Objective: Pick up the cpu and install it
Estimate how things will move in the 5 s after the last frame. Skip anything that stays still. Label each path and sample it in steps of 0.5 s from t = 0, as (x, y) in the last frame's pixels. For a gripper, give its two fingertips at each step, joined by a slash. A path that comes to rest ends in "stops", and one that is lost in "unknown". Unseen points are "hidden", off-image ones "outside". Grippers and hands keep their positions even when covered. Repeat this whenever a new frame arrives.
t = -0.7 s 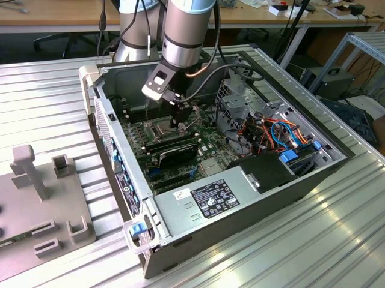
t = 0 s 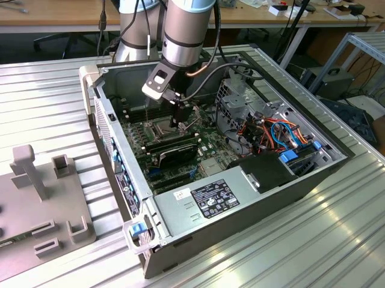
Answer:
gripper: (174, 125)/(165, 109) (174, 125)/(165, 109) (174, 124)/(165, 108) (174, 124)/(164, 108) (174, 124)/(164, 108) (174, 124)/(164, 108) (174, 124)/(164, 108) (170, 120)/(167, 114) stops

